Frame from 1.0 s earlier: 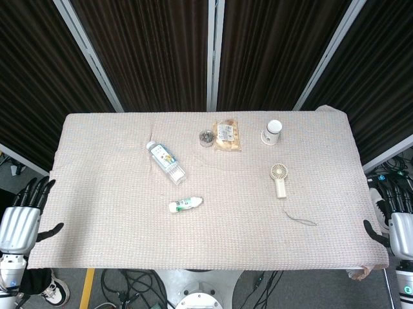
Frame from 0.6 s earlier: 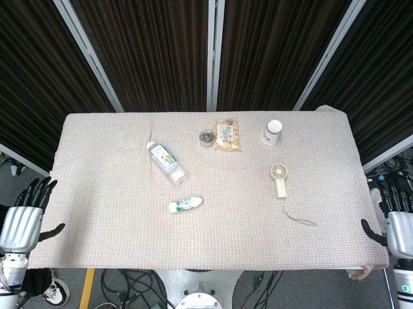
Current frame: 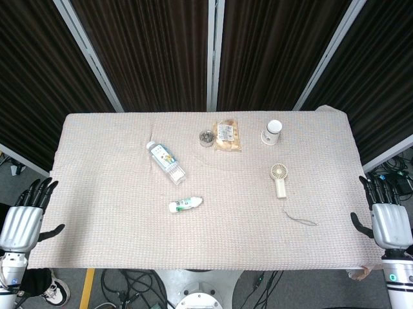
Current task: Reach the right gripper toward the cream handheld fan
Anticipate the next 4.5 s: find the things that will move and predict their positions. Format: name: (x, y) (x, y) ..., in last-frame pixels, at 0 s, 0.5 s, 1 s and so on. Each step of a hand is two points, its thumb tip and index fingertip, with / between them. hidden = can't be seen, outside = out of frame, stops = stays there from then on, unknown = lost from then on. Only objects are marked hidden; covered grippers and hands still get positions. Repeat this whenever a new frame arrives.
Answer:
left robot hand: (64, 225)/(57, 182) (61, 227)/(54, 183) (60, 227)/(53, 183) (58, 227)/(51, 183) (56, 227)/(48, 183) (53, 227)/(44, 183) stops
right robot hand: (352, 213)/(360, 176) (334, 202)/(326, 164) (310, 200)/(299, 166) (301, 205)/(290, 175) (296, 207)/(285, 180) (293, 207)/(282, 181) (292, 205)/(281, 179) (292, 205)/(281, 179) (292, 206)/(281, 180) (304, 198)/(293, 164)

